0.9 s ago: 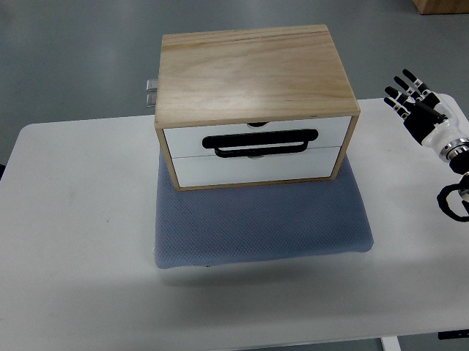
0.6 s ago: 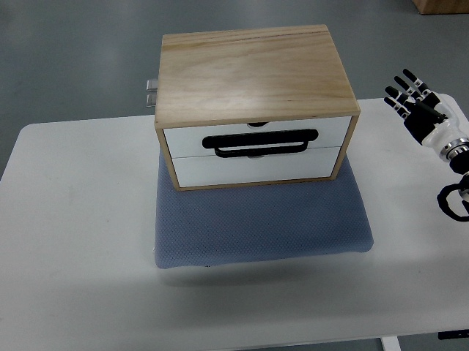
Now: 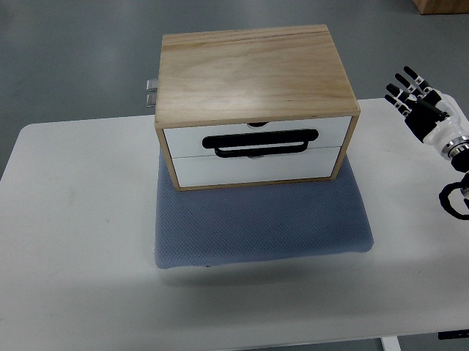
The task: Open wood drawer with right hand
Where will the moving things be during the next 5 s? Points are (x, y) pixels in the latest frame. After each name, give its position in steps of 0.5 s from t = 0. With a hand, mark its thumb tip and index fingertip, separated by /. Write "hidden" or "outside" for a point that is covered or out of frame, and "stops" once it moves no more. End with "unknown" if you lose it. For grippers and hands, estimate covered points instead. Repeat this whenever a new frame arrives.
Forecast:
right robot hand: (446, 116)/(406, 68) (442, 114)/(401, 67) (440, 112)/(399, 63) (448, 99)/(404, 49) (456, 86)/(408, 36) (462, 76)/(412, 25) outside outside (306, 122)/(250, 68) (278, 155)/(227, 107) (276, 176)/(233, 131)

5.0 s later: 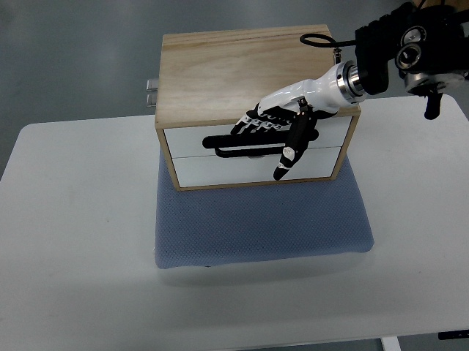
white-front wooden drawer with black handle: (258, 138) (258, 138) (259, 141) (261, 156) (263, 162) (264, 166) stops
right robot hand: (276, 178)/(233, 132) (280, 184)/(238, 141) (284, 190)/(242, 146) (296, 216)/(244, 174) (304, 223)/(246, 181) (306, 217)/(241, 172) (288, 155)/(224, 99) outside outside (393, 33)/(399, 0) (398, 43)/(409, 9)

